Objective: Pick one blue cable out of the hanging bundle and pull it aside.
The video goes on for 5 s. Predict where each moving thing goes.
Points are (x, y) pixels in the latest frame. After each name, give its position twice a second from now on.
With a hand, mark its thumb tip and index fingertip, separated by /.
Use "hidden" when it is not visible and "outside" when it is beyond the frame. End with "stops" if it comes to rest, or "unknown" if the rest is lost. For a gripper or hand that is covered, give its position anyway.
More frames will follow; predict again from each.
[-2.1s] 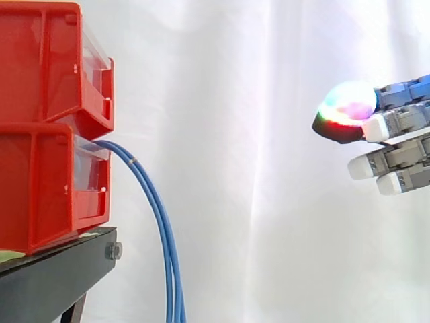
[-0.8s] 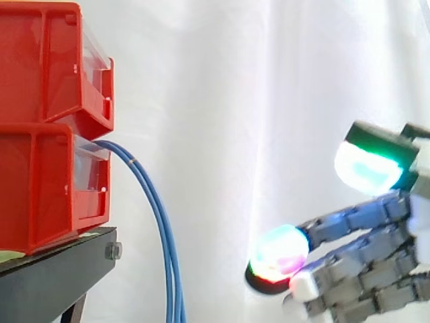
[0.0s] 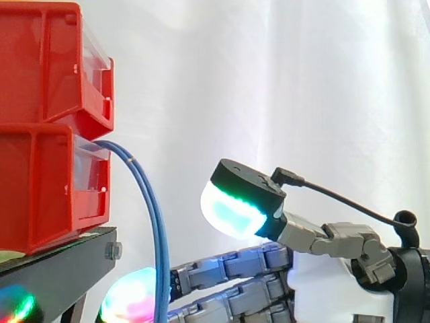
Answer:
blue cable: (157, 209) (161, 209) (171, 206) (180, 202) (195, 193) (201, 190) (199, 194) (198, 195) (200, 195) (202, 192) (206, 187)
blue cable with yellow band: (154, 210) (159, 210) (173, 204) (187, 197) (201, 189) (206, 187) (203, 190) (202, 190) (203, 190) (206, 186) (210, 182)
blue cable: (152, 213) (157, 213) (169, 207) (182, 202) (196, 193) (202, 191) (201, 194) (200, 194) (201, 194) (204, 191) (208, 187)
robot hand with glowing fingertips: (216, 215)/(120, 299) (215, 190)/(128, 266) (202, 177)/(129, 230) (188, 163)/(130, 195) (195, 154)/(144, 173) (201, 150)/(153, 175) (197, 146)/(155, 184) (190, 138)/(153, 181) (185, 135)/(153, 178) (180, 149)/(160, 174) (183, 154)/(164, 164)

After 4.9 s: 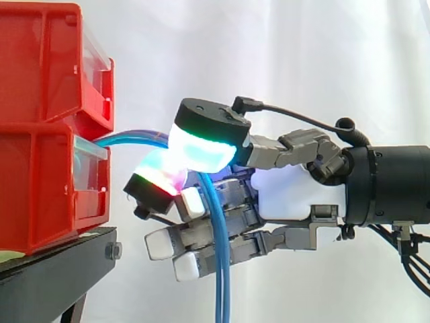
blue cable: (205, 187) (211, 188) (218, 188) (227, 188) (236, 175) (244, 164) (251, 162) (258, 160) (264, 159) (265, 160) (261, 154)
blue cable with yellow band: (208, 182) (218, 184) (227, 185) (231, 186) (242, 174) (252, 162) (260, 157) (267, 153) (273, 149) (273, 148) (270, 144)
blue cable: (206, 187) (215, 187) (223, 188) (229, 190) (239, 177) (249, 165) (257, 162) (264, 159) (271, 157) (274, 157) (272, 152)
robot hand with glowing fingertips: (184, 155)/(163, 163) (181, 149)/(169, 167) (184, 148)/(176, 172) (209, 167)/(188, 175) (208, 149)/(196, 164) (206, 131)/(203, 153) (206, 124)/(202, 149) (207, 118)/(201, 145) (208, 115)/(202, 142) (209, 122)/(206, 143) (210, 113)/(206, 141)

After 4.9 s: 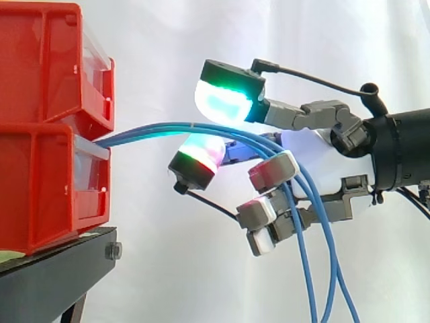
blue cable: (261, 153) (261, 155) (258, 153) (251, 153) (259, 145) (269, 141) (272, 144) (270, 144) (260, 143) (266, 143) (281, 145)
blue cable with yellow band: (270, 144) (270, 146) (266, 145) (260, 148) (270, 142) (280, 136) (283, 137) (282, 138) (267, 148) (210, 179) (171, 200)
blue cable: (272, 152) (271, 153) (268, 151) (262, 153) (269, 144) (278, 138) (281, 139) (282, 141) (270, 153) (205, 187) (160, 209)
robot hand with glowing fingertips: (210, 110)/(206, 141) (210, 122)/(208, 141) (208, 118)/(208, 140) (209, 118)/(209, 141) (221, 110)/(218, 132) (229, 107)/(224, 127) (230, 109)/(226, 130) (230, 111)/(226, 131) (232, 114)/(225, 132) (247, 122)/(240, 139) (272, 132)/(265, 149)

